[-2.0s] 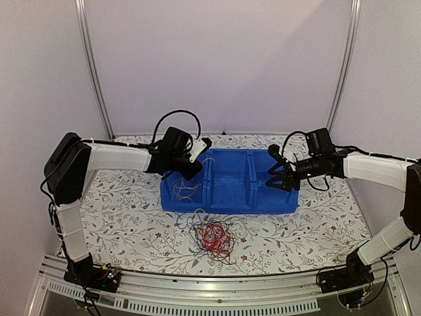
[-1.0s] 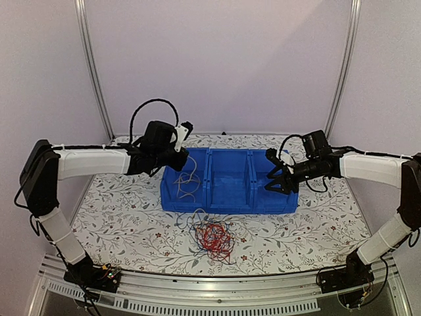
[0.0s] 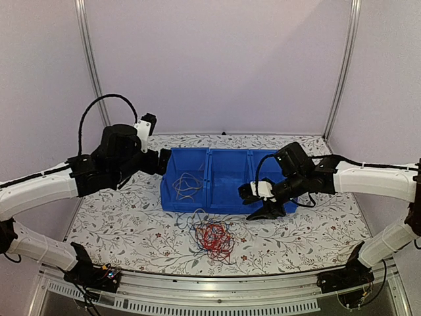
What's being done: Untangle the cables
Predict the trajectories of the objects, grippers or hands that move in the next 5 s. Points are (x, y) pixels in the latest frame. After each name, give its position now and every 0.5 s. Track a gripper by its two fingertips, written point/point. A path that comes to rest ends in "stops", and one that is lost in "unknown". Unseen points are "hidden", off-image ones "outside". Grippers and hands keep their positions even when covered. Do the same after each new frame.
yellow cable: (205, 223) (205, 223) (211, 222) (223, 204) (226, 165) (209, 139) (173, 133) (201, 122) (208, 121) (186, 150) (189, 174)
blue cable: (205, 236) (205, 236) (207, 236) (214, 236) (217, 239) stops
blue cable: (207, 233) (207, 233) (208, 233) (216, 234) (219, 237) stops
robot's left gripper: (143, 144)/(171, 153) (135, 141)/(160, 148) (163, 148)/(182, 162) (210, 198)/(222, 222) (236, 220)/(241, 229) (232, 221)/(241, 238) (167, 160)/(188, 175) (107, 151)/(127, 156) (99, 160)/(118, 163) (100, 162)/(120, 166) (103, 167)/(123, 171)
robot's right gripper: (248, 218)/(245, 203) (248, 243)/(242, 227) (235, 223)/(235, 223) (232, 196)/(232, 196) (242, 142)/(241, 141) (245, 125)/(245, 125) (227, 136)/(227, 136) (224, 122)/(224, 122) (211, 115)/(211, 115) (193, 135)/(193, 135) (187, 167)/(188, 163)

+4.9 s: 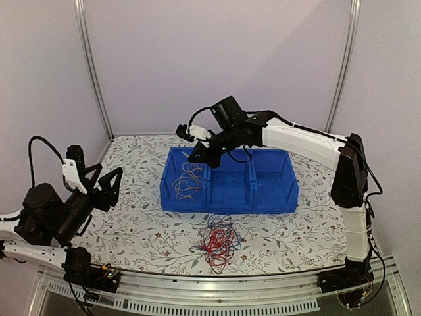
yellow cable: (189, 172) (186, 188) stops
blue cable: (217, 240) (217, 240) (217, 240) (217, 240) (217, 240) (214, 231) (207, 221) (164, 168) (118, 113) (73, 57) (143, 75)
blue cable: (220, 237) (220, 237) (220, 237) (220, 237) (220, 237) (218, 234) (214, 233) (213, 236) stops
robot's left gripper: (102, 166)/(123, 170) (113, 172)/(134, 177) (163, 204)/(179, 213) (182, 234)/(194, 248) (195, 242)/(198, 246) (197, 217)/(197, 218) (189, 193)/(190, 194) (151, 87)/(151, 87) (136, 40)/(137, 40) outside (137, 0)/(138, 1)
robot's right gripper: (189, 162)/(190, 160) (196, 180)/(199, 170) (228, 202)/(228, 192) (235, 211)/(235, 200) (235, 213)/(234, 202) (232, 208)/(230, 197) (210, 217)/(206, 203) (207, 236)/(206, 233) (209, 238)/(209, 233) (213, 236)/(213, 231) (221, 212)/(221, 205)

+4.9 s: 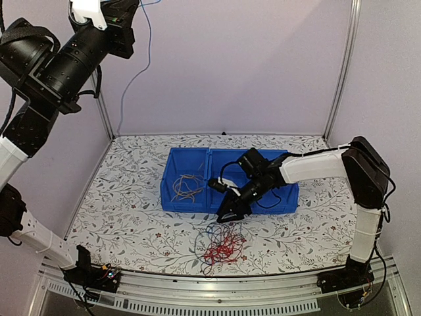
blue cable: (137, 72) (181, 90) (198, 110) (239, 100) (234, 131) (229, 162) (229, 182) (230, 193) stops
robot's left gripper: outside (167, 8)/(168, 8) (206, 43)/(207, 43) (205, 22)/(206, 23) (227, 75)/(228, 75) (223, 117)/(224, 118) (225, 158)/(225, 159) (230, 164)/(238, 169) (201, 154)/(212, 160) (185, 211)/(194, 217) (199, 223)/(207, 228)
robot's right gripper: (219, 220)/(219, 214) (266, 154)/(267, 146) (283, 146)/(284, 140) (282, 147)/(284, 141) (282, 148)/(284, 141) (282, 149)/(284, 142) (281, 153)/(283, 146) (281, 153)/(283, 147) (281, 154)/(282, 148) (269, 164)/(269, 157) (258, 178)/(258, 170)

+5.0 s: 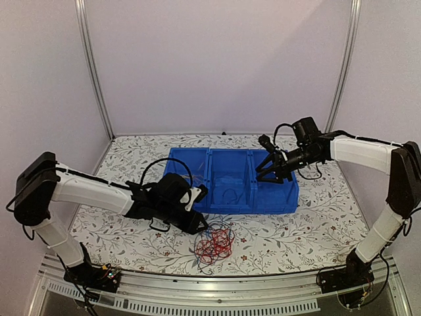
blue cable: (212, 236) (212, 236) (212, 234) (204, 215) (188, 193) (175, 149) (163, 116) (145, 115) (179, 137) (186, 143) (182, 136)
red cable bundle: (215, 246) (215, 246) (214, 245) (208, 234) (191, 224) (188, 218) (186, 218) (182, 230) stops
robot's left gripper: (199, 224)/(207, 228) (207, 224)/(212, 227) (208, 222)/(208, 222) (201, 190)/(202, 190) (182, 129)/(182, 129) (176, 55)/(177, 55) outside outside (168, 26)/(169, 26) (180, 35)/(181, 35) (175, 25)/(175, 25)
robot's right gripper: (258, 179)/(258, 170) (258, 180)/(258, 172) (258, 181)/(258, 174) (238, 189)/(236, 179) (203, 195)/(201, 179) (187, 213)/(186, 202) (193, 233)/(193, 227) (211, 250)/(211, 248) (214, 221)/(211, 206) (210, 221)/(206, 203) (201, 218)/(197, 199)

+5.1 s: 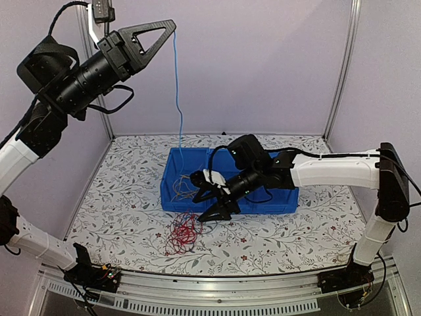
blue cable: (182, 134) (183, 133) (206, 184) (210, 191) (211, 193) (212, 196) (214, 187) (219, 179) (224, 190) stops
robot's left gripper: (174, 24)/(174, 24) (175, 24)/(175, 24) (167, 118)/(184, 123) (173, 199)/(182, 209) (196, 207)/(209, 221) (204, 208)/(210, 214) (204, 223)/(205, 223) (183, 234)/(188, 239) (187, 189)/(200, 200) (219, 188)/(229, 197) (219, 189)/(228, 198)
robot's right gripper: (199, 221)/(194, 203) (188, 213)/(187, 211) (195, 212)/(195, 212) (208, 202)/(208, 202) (209, 199)/(209, 199) (210, 197)/(209, 197) (213, 181)/(213, 181) (222, 174)/(222, 173) (224, 189)/(224, 189) stops

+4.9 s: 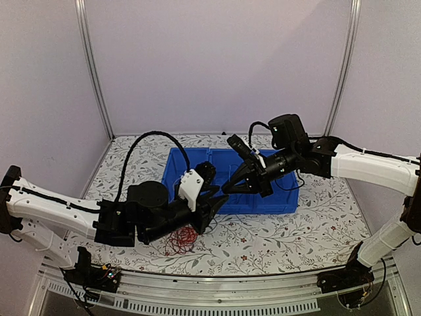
blue cable: (224, 191) (224, 191) (224, 191) (224, 191) (226, 189) (226, 186) (225, 186) (227, 185) (231, 184) (232, 183) (229, 182)
robot's left gripper: (219, 189)/(228, 197) (220, 191)/(227, 198) (215, 190)/(222, 197) (222, 187)/(230, 194) (229, 189)/(230, 189) (231, 190)/(231, 190) (224, 183)/(226, 185) (227, 176)/(238, 182) (223, 171)/(233, 174) (225, 179)/(238, 180) (211, 188)/(223, 186)
robot's right gripper: (224, 190)/(224, 190) (223, 190)/(223, 189) (223, 190)/(223, 190) (223, 189)/(223, 189) (226, 190)/(223, 184) (229, 180)/(228, 179) (228, 178)/(228, 178) (229, 179)/(229, 179) (232, 174)/(232, 174) (234, 175)/(234, 175) (233, 172)/(233, 172)

